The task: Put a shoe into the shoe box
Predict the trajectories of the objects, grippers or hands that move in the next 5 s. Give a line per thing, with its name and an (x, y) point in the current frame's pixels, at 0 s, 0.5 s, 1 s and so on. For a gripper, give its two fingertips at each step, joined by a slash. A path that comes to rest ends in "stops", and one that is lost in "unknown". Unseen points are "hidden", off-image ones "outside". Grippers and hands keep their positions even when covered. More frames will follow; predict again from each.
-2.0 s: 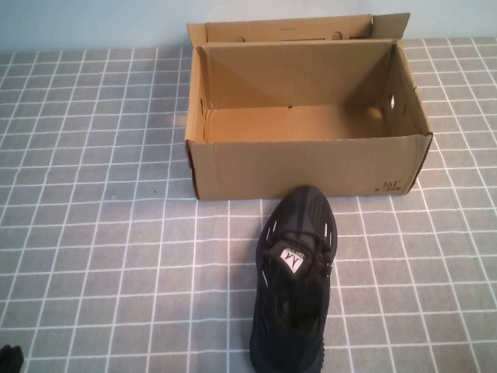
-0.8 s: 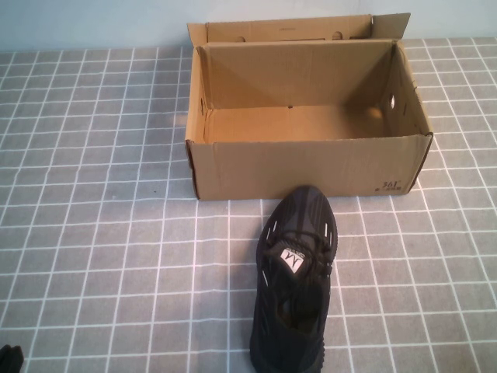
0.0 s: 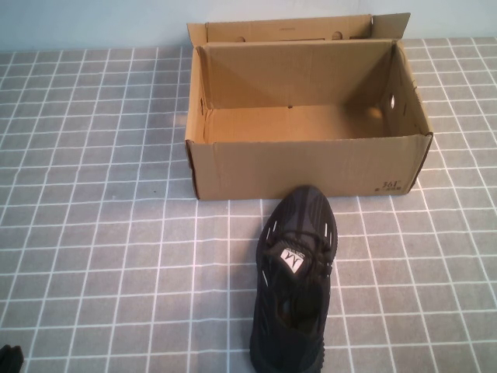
black sneaker: (294, 281) (294, 281) (294, 281) (294, 281) (294, 281) (294, 281) (294, 281) (301, 280) (311, 279) (311, 243) (301, 193)
robot's right gripper: outside outside (401, 288)/(402, 288) (286, 308)/(300, 281) (276, 267)/(292, 235) (299, 274)/(316, 244) (297, 270)/(315, 240) (298, 269)/(315, 241) (307, 256)/(309, 254) (345, 214)/(346, 212) (324, 115)/(326, 112)

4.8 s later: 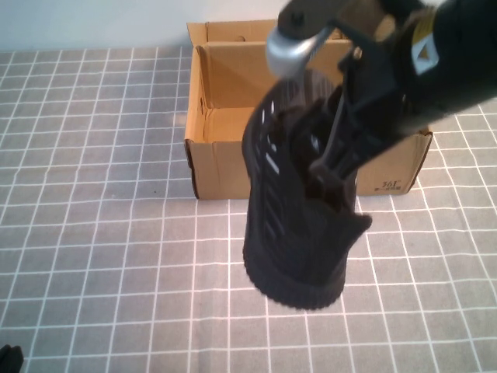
black sneaker: (301, 190) (301, 196) (285, 166) (278, 128) (280, 117) (280, 117) (280, 117) (289, 117) (298, 113) (297, 96) (295, 78)
robot's left gripper: (16, 352)/(16, 352) (13, 349)/(13, 349) outside (11, 212)/(11, 212) (211, 119)/(211, 119) (271, 100)/(317, 145) (250, 104)/(305, 132) (267, 117)/(285, 126) (274, 123)/(280, 127) (252, 69)/(257, 73) (263, 42)/(265, 47)
robot's right gripper: (324, 134)/(325, 131) (316, 127)/(318, 125) (282, 104)/(284, 102) (293, 63)/(295, 61) (294, 68)/(296, 66) (291, 70)/(293, 69) (285, 73)/(287, 72) (287, 72)/(288, 71) (278, 75)/(295, 63) (323, 2)/outside outside

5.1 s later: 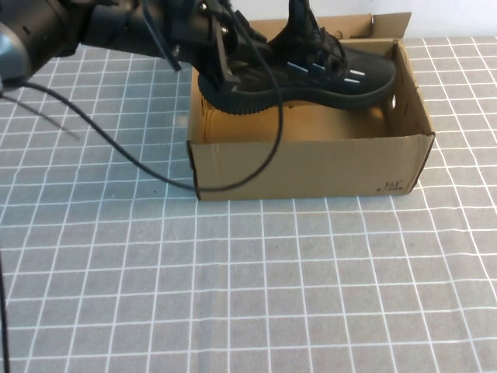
black sneaker: (295, 75) (296, 86) (297, 97) (290, 111) stops
robot's left gripper: (267, 44)/(270, 49) (275, 67)/(276, 71) (271, 74)/(273, 78) (265, 67)/(270, 80) (263, 43)/(273, 60) outside outside outside outside (56, 336)/(56, 336) (60, 340)/(60, 340)
robot's right gripper: outside outside (390, 3)/(390, 3) (381, 8)/(381, 8) (377, 10)/(377, 10) (434, 48)/(434, 48) outside outside outside outside outside

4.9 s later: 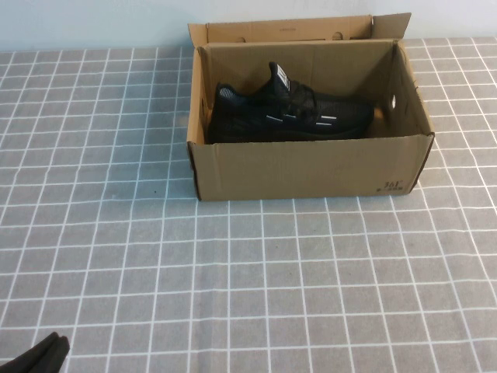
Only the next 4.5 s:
robot's left gripper: (60, 340)/(60, 340) (61, 341)/(61, 341) (62, 341)/(62, 341) (62, 341)/(62, 341) (50, 331)/(50, 331) (3, 337)/(3, 337) (8, 351)/(8, 351) stops

